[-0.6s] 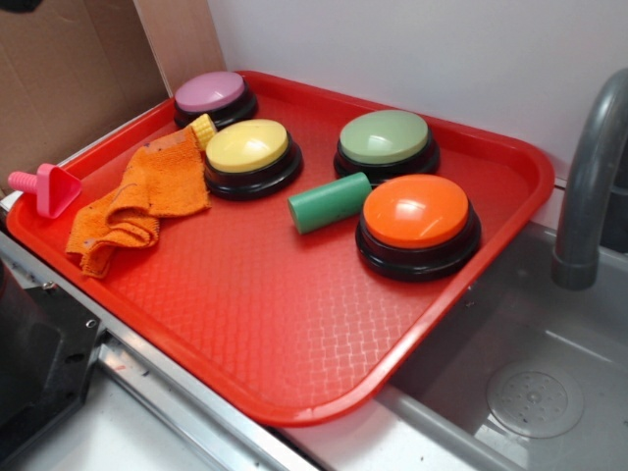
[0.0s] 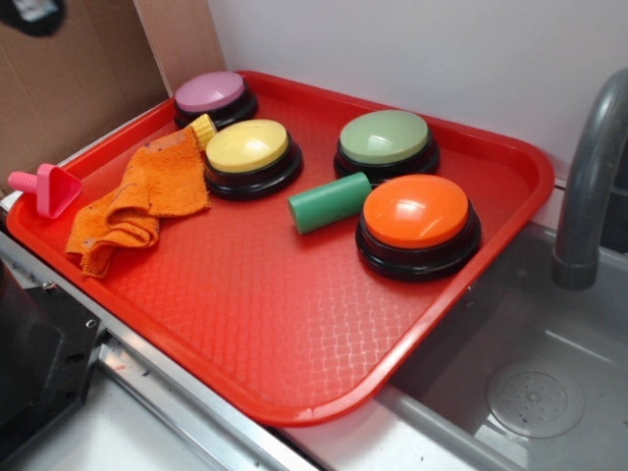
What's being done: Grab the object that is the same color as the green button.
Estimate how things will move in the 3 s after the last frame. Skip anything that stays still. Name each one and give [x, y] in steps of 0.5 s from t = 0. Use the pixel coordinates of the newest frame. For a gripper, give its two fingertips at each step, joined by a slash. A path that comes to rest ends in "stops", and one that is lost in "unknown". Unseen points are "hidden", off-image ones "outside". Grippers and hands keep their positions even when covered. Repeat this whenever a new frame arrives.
robot's right gripper: [17, 8]/[61, 26] [152, 51]/[185, 82] [250, 110]/[268, 153] [299, 148]/[308, 194] [317, 181]/[330, 224] [322, 191]/[335, 221] [309, 187]/[324, 214]

